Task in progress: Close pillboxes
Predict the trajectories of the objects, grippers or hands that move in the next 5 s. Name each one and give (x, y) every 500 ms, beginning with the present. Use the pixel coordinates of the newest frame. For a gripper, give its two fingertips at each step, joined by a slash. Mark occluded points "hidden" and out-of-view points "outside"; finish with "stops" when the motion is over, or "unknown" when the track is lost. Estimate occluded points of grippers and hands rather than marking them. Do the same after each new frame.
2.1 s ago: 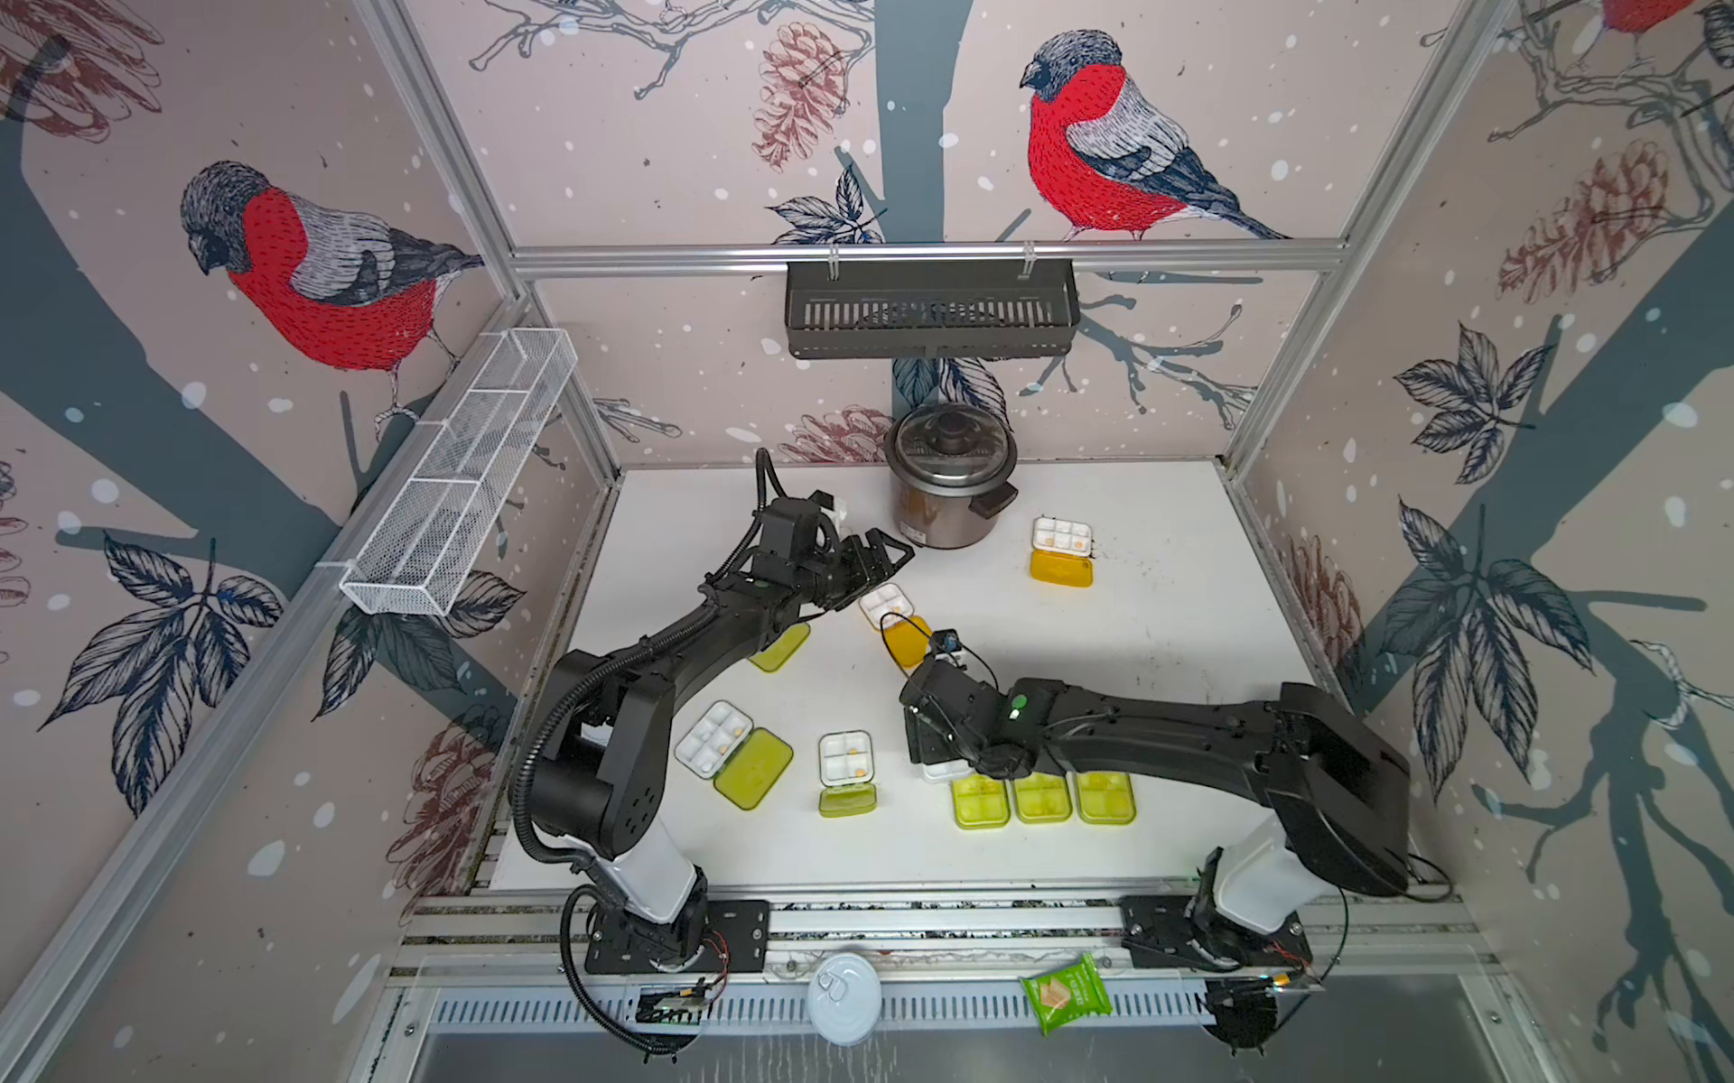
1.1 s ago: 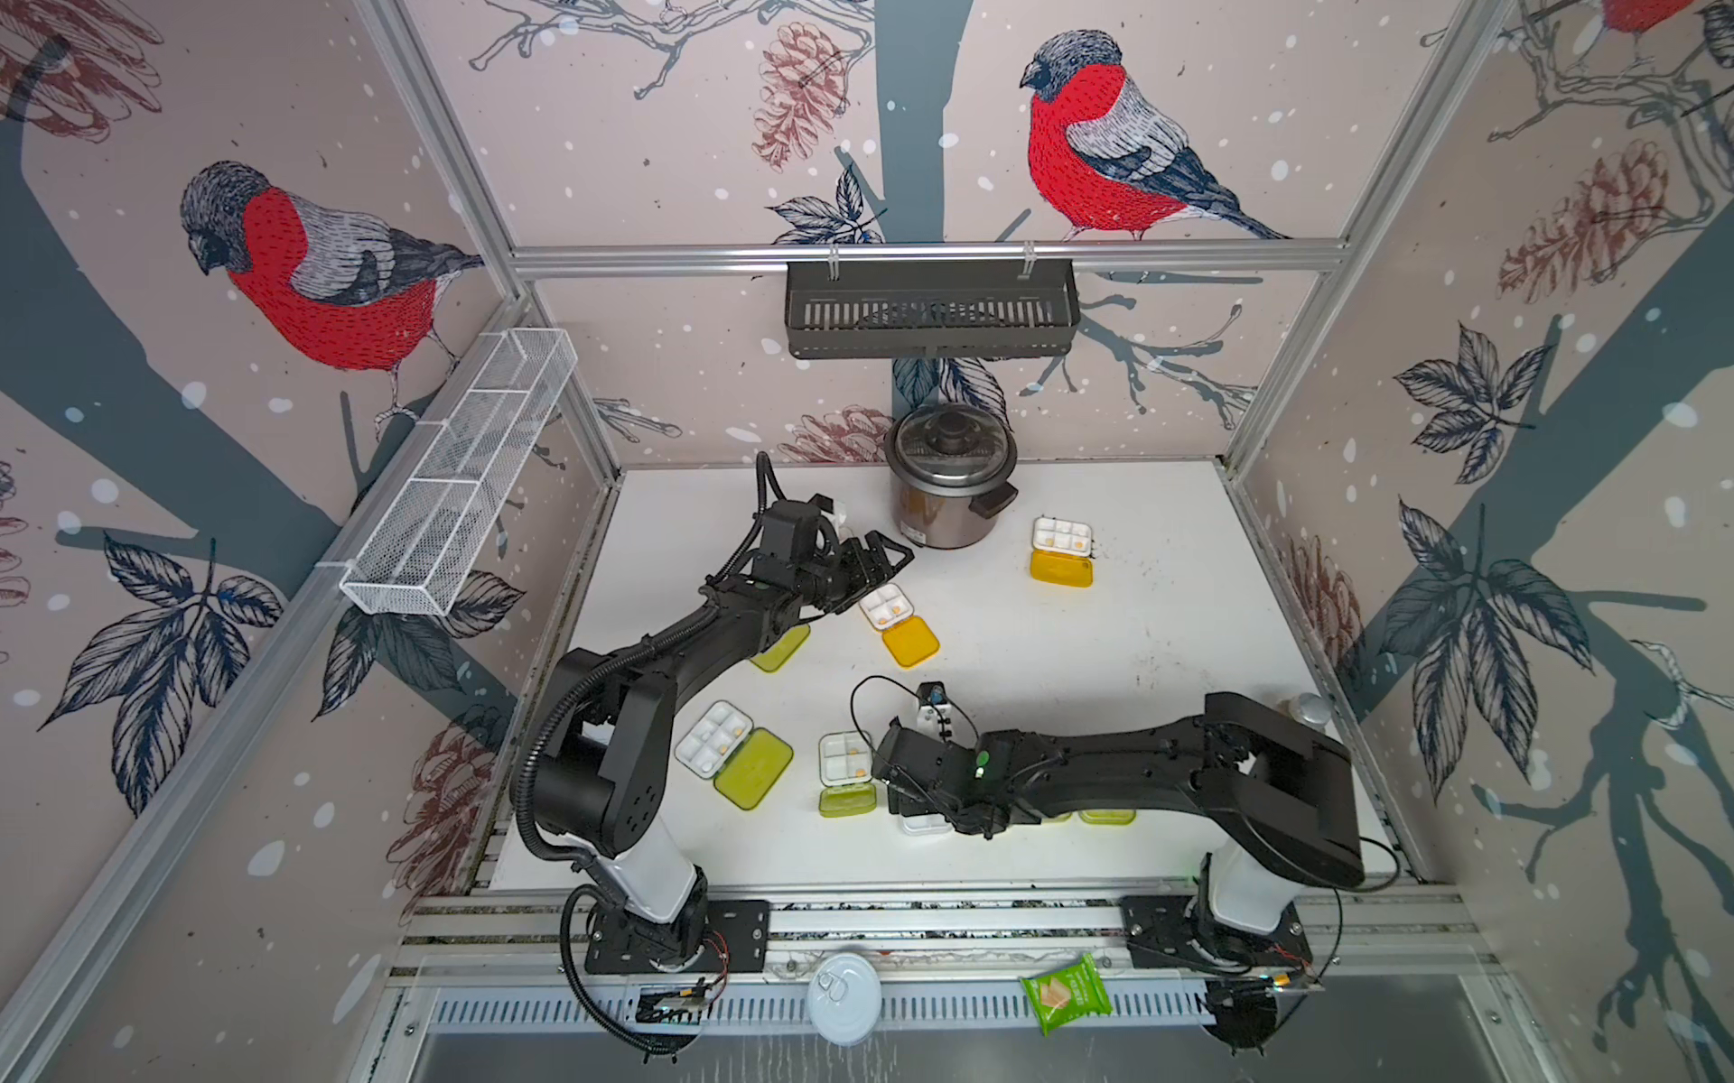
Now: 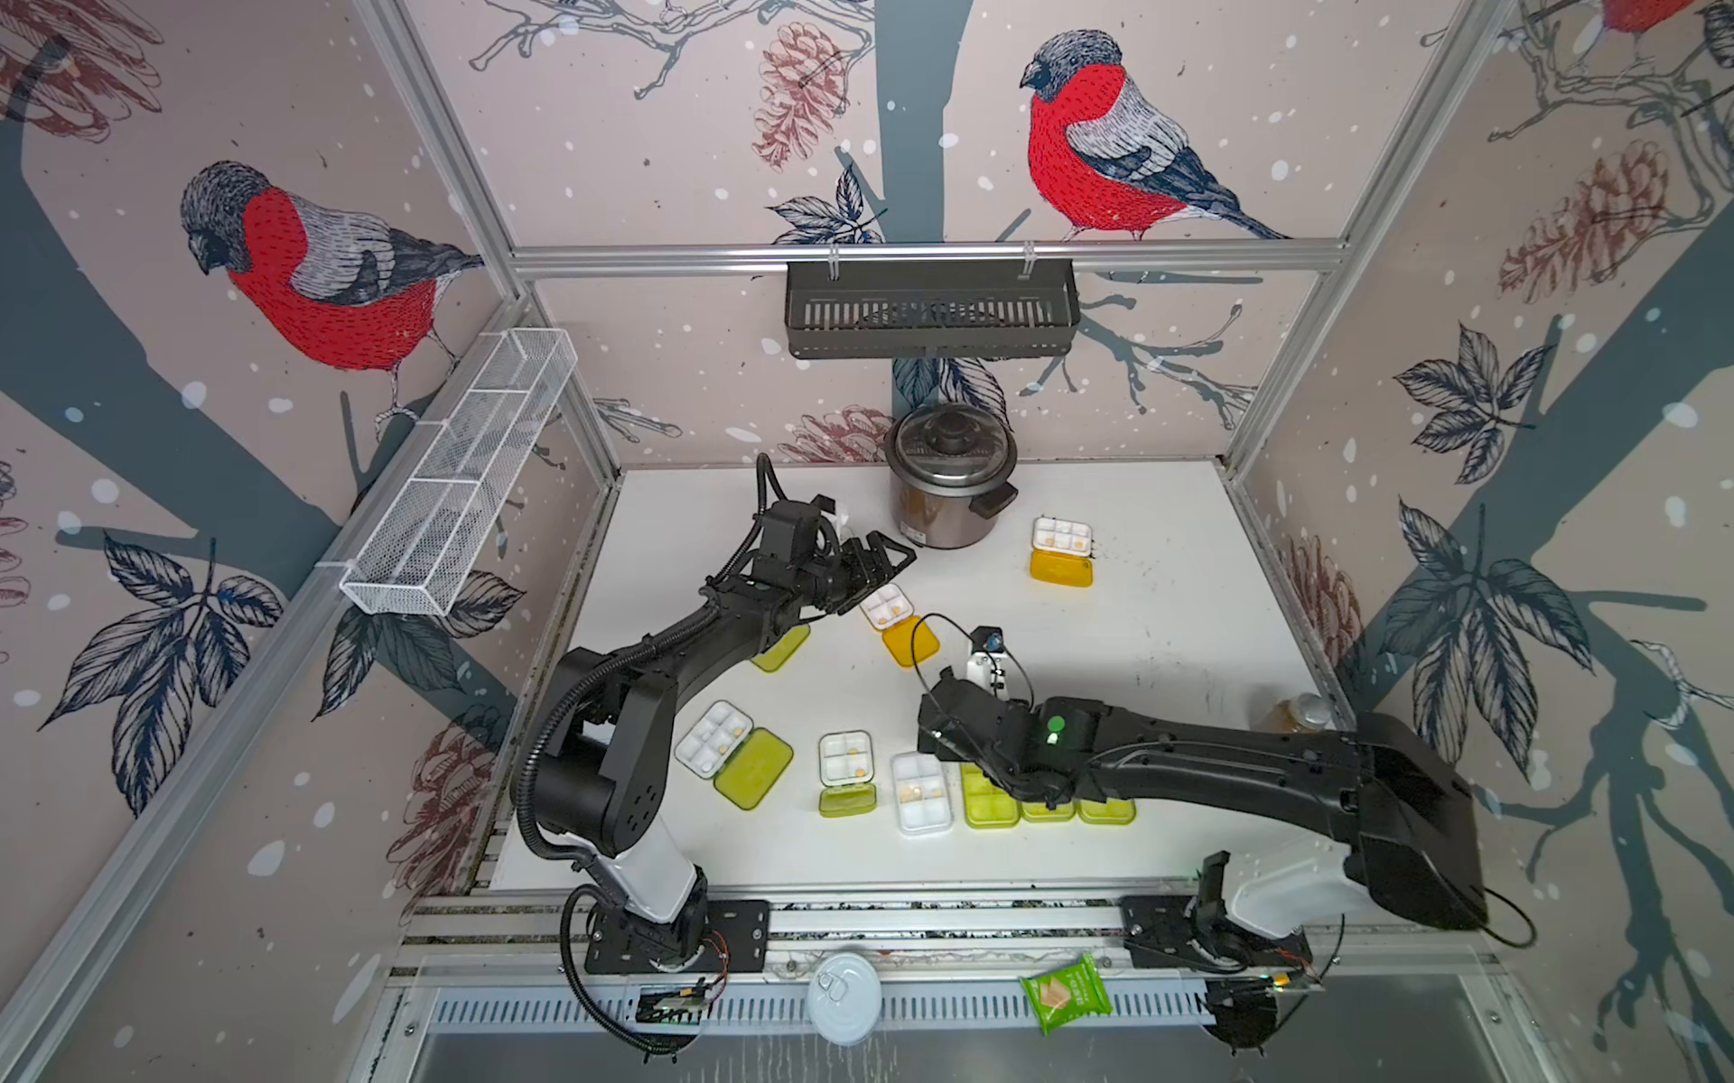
orange six-compartment pillbox: (1062, 552) (1062, 552) (1062, 552) (1062, 552) (1062, 552) (1062, 552) (1062, 554) (1059, 561) (1043, 591) (1027, 629) (1021, 644)
robot's left gripper: (880, 580)/(913, 555) (900, 592)/(933, 567) (906, 596)/(939, 573) (894, 576)/(932, 559) (896, 577)/(933, 559) (898, 581)/(935, 562) (903, 583)/(939, 564) (905, 587)/(939, 567) (907, 588)/(942, 568) (914, 592)/(948, 573) (923, 601)/(958, 583)
robot's right gripper: (922, 710)/(985, 713) (1027, 638)/(1097, 655) (1100, 562)/(1158, 590) (1111, 526)/(1160, 554) (1103, 513)/(1148, 541) (1084, 516)/(1121, 541) (1065, 511)/(1097, 534) (1031, 509)/(1061, 526) (1013, 540)/(1042, 553) (979, 588)/(1008, 594) (982, 583)/(1013, 585)

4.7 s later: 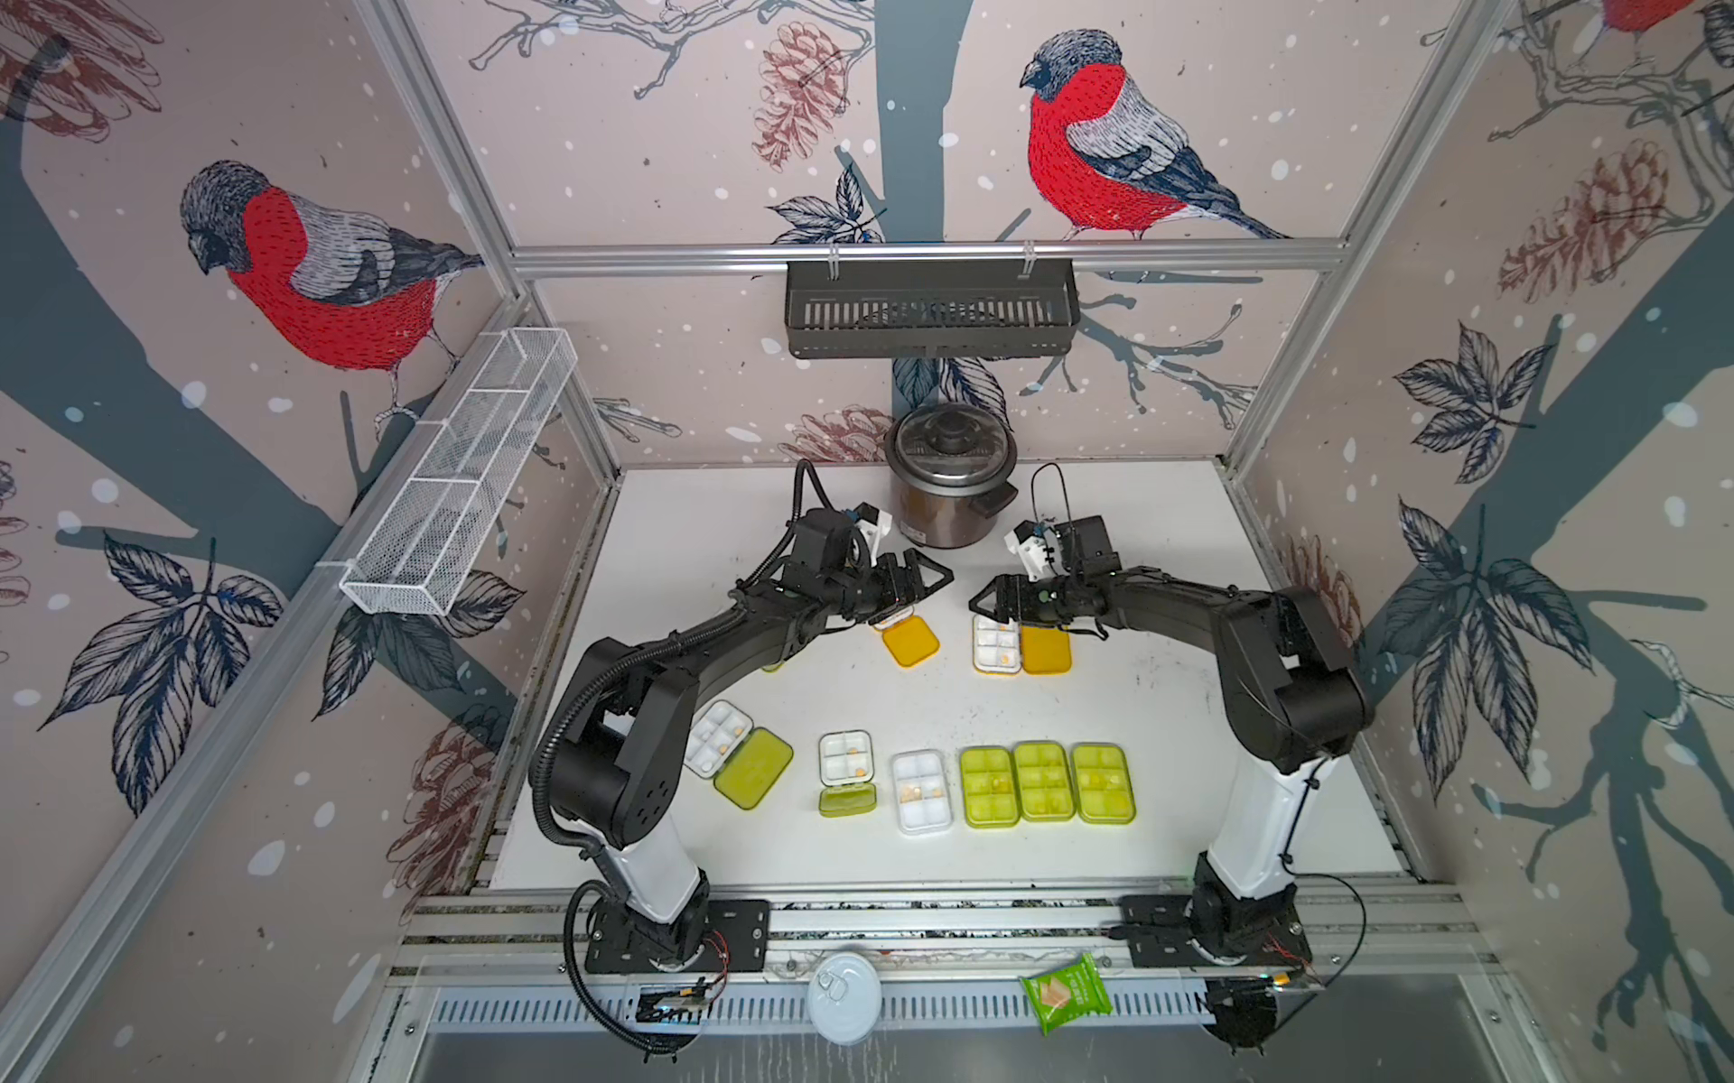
robot's left gripper: (917, 595)/(952, 576) (937, 613)/(974, 596) (954, 644)/(994, 632) (963, 661)/(1002, 649) (970, 667)/(1009, 655) (975, 672)/(1014, 660) (952, 640)/(991, 626) (933, 616)/(971, 599) (929, 614)/(967, 596) stops
robot's right gripper: (971, 605)/(1000, 609) (1021, 595)/(1059, 605) (1041, 628)/(1080, 647) (1024, 633)/(1061, 650) (1017, 623)/(1053, 637) (1002, 617)/(1038, 629) (995, 621)/(1033, 633) (978, 627)/(1018, 637) (964, 628)/(1004, 637) (985, 635)/(1033, 633) (985, 640)/(1034, 636)

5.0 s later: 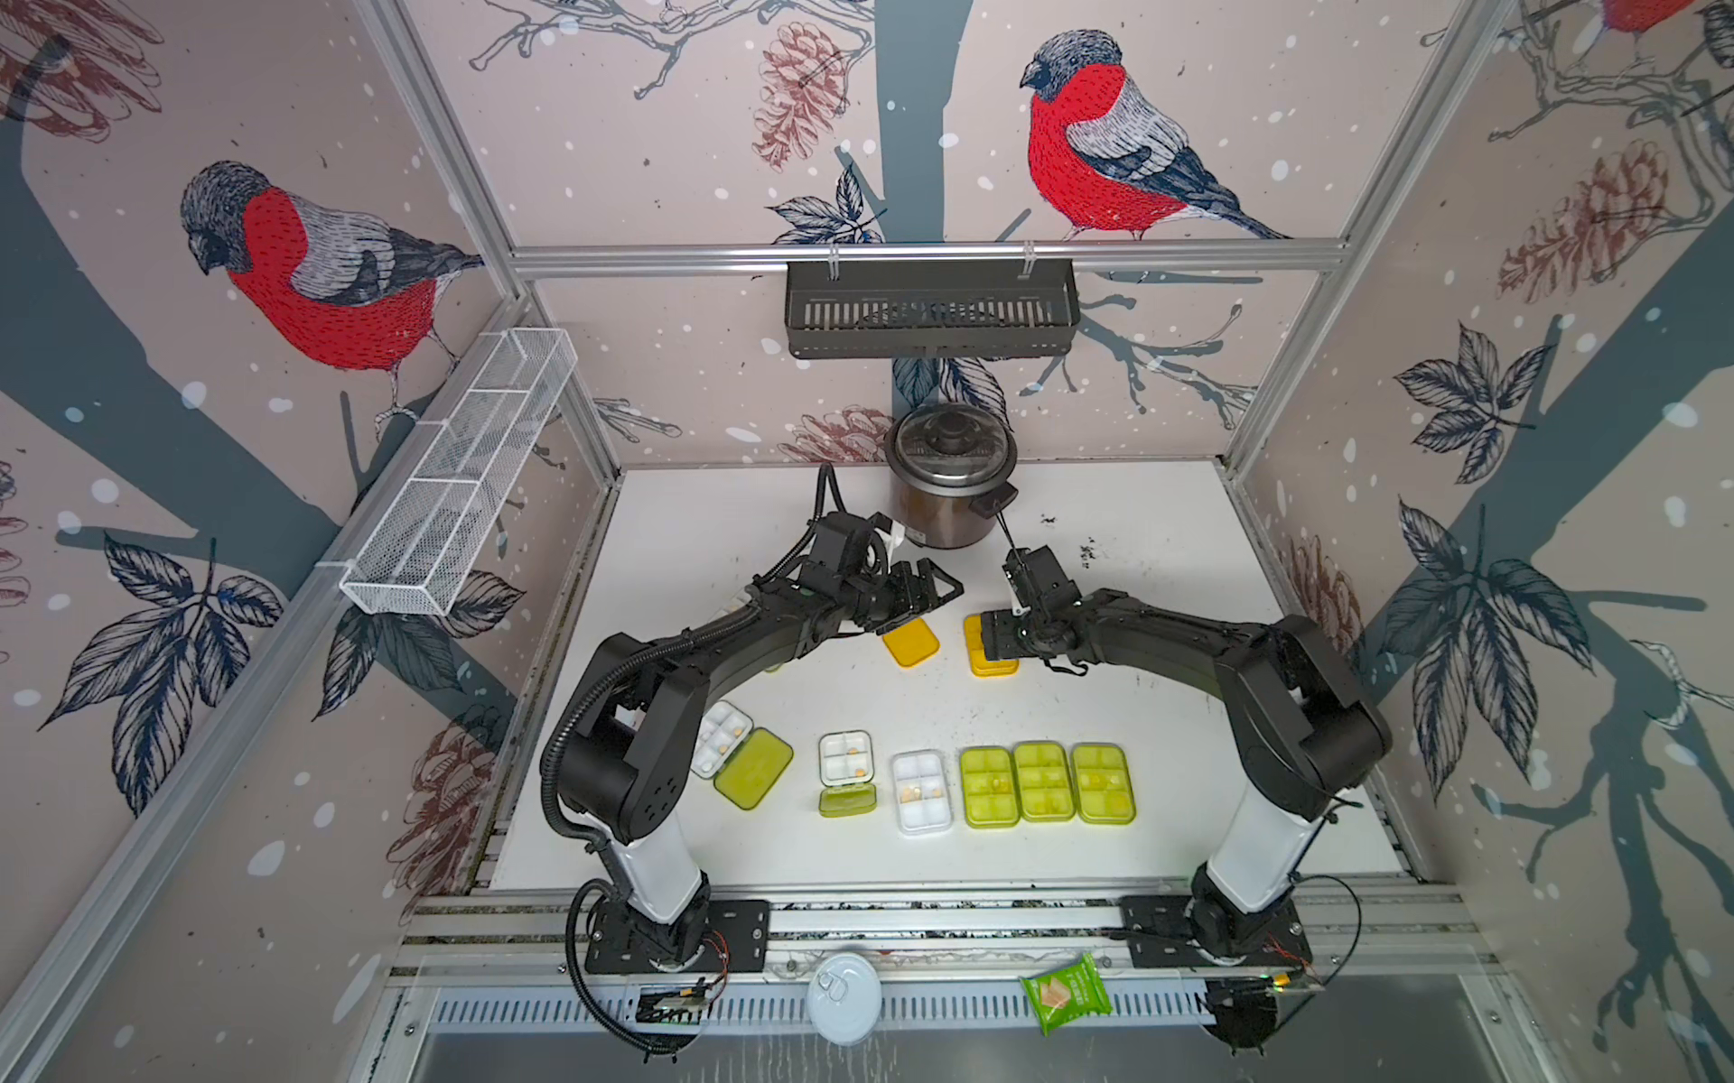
orange six-compartment pillbox: (992, 644) (992, 644) (994, 644) (1032, 653) (1090, 679) (1129, 706) (1128, 705) (1136, 705) stops
robot's right gripper: (985, 640)/(1033, 635) (968, 631)/(1022, 624) (963, 641)/(1010, 634) (981, 642)/(1024, 637) (1080, 673)/(1128, 678) (1103, 690)/(1152, 701) (1079, 640)/(1136, 649) (1044, 683)/(1096, 690) (1063, 673)/(1116, 682) (1096, 630)/(1150, 644) (1089, 656)/(1141, 669)

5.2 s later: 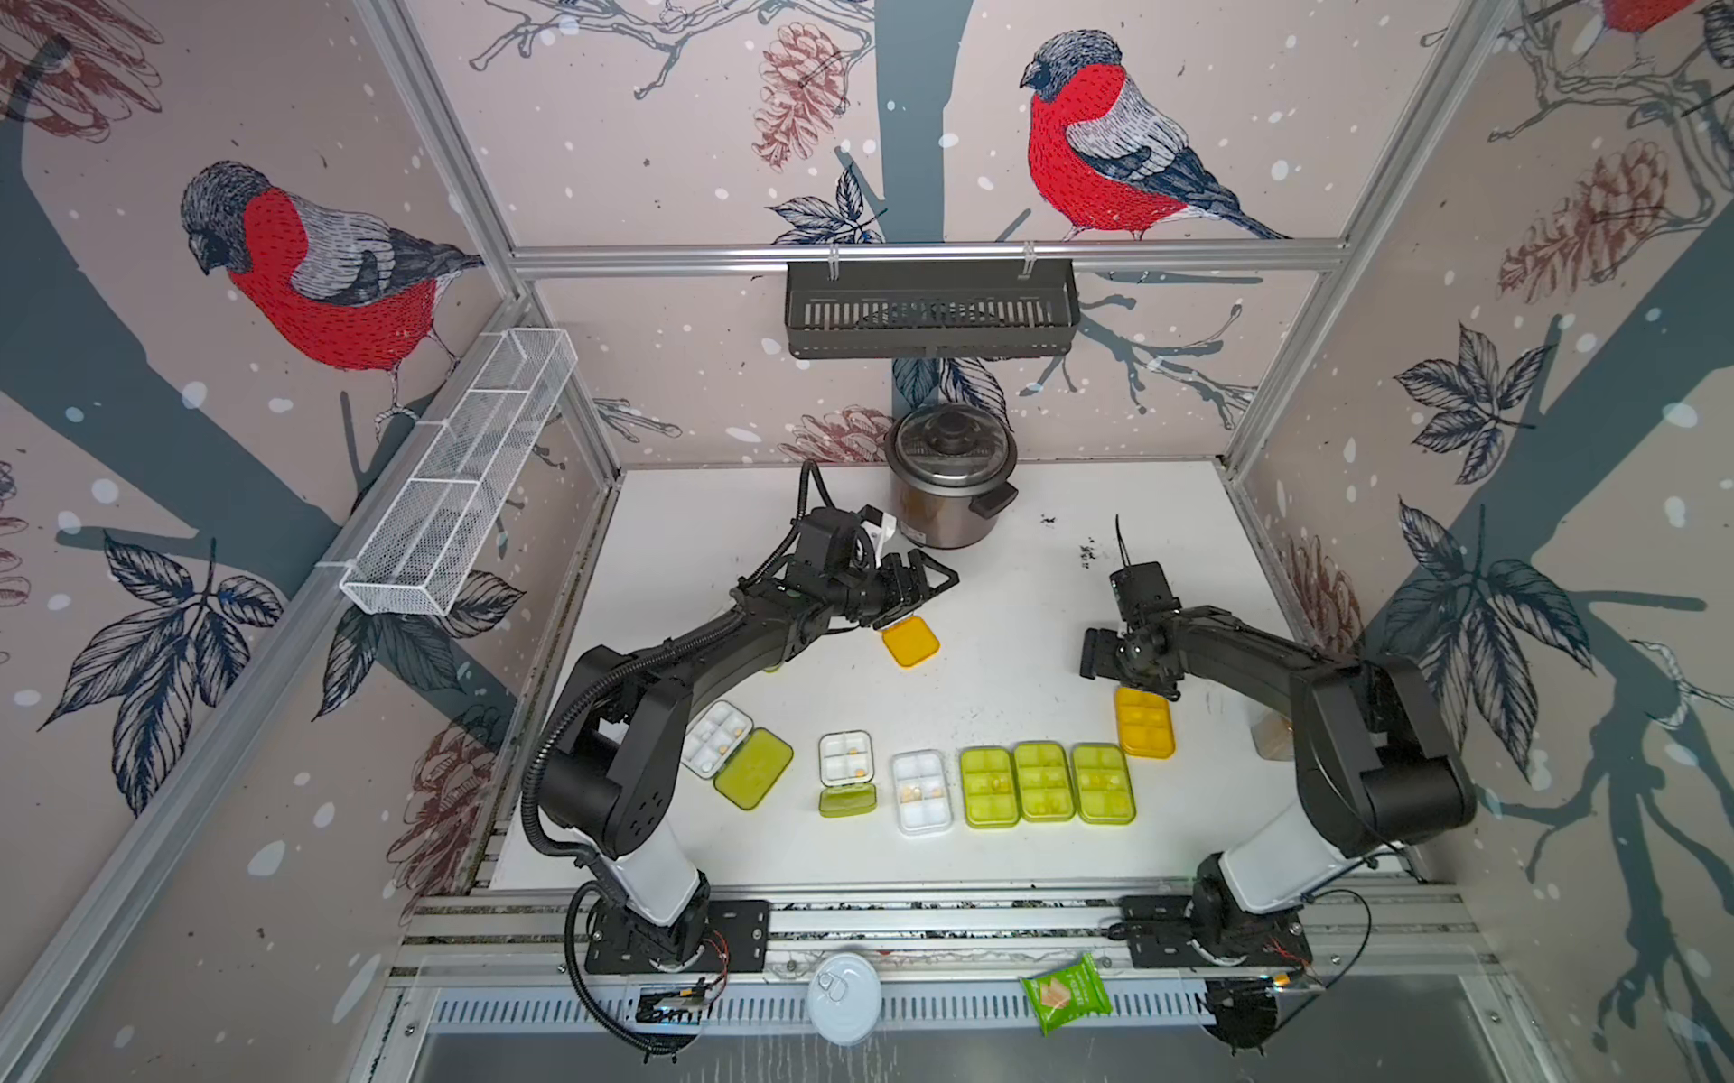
orange six-compartment pillbox: (1143, 720) (1144, 730) (1149, 752) (1157, 774) stops
robot's left gripper: (922, 599)/(957, 578) (922, 600)/(956, 579) (922, 601)/(956, 580) (921, 600)/(956, 578) (890, 587)/(925, 563) (851, 566)/(883, 538) (835, 563)/(865, 532) stops
robot's right gripper: (1086, 665)/(1139, 677) (1082, 674)/(1135, 685) (1072, 693)/(1127, 702) (1082, 707)/(1138, 722) (1037, 664)/(1094, 670) (930, 638)/(993, 619) (891, 643)/(949, 618) (873, 635)/(928, 608) (870, 626)/(921, 593) (867, 625)/(916, 594) (868, 620)/(906, 598)

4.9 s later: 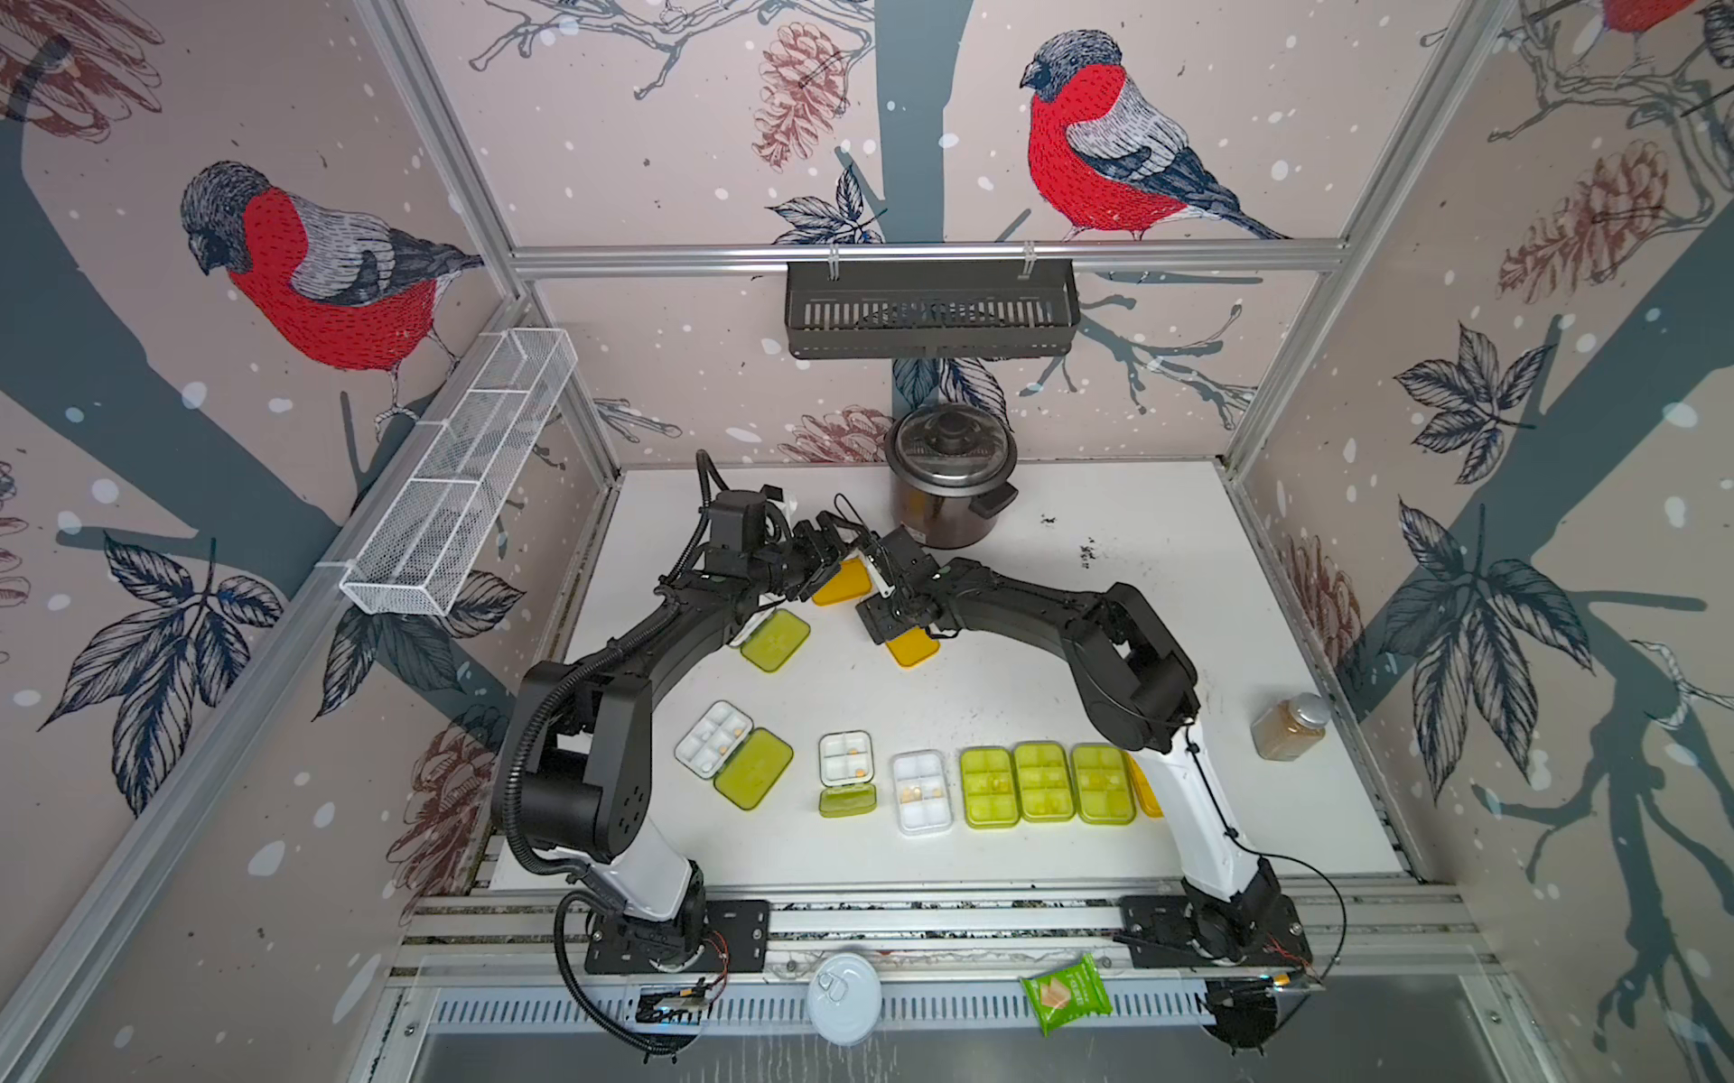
small orange four-compartment pillbox: (900, 628) (905, 634) (921, 666) (924, 678) (926, 669) (934, 658) stops
robot's left gripper: (840, 563)/(867, 531) (840, 563)/(866, 531) (840, 564)/(867, 533) (841, 568)/(868, 536) (841, 570)/(868, 539) (854, 583)/(884, 553) (864, 593)/(896, 564) (864, 618)/(902, 590) (864, 609)/(903, 582) (865, 622)/(903, 595) (866, 628)/(903, 599)
robot's right gripper: (867, 621)/(907, 597) (872, 623)/(909, 603) (889, 657)/(925, 634) (889, 680)/(938, 644) (915, 711)/(967, 674) (965, 685)/(1022, 659) (970, 656)/(1027, 640) (973, 640)/(1017, 639) (968, 625)/(1011, 628) (968, 624)/(1010, 628) (961, 636)/(1002, 641)

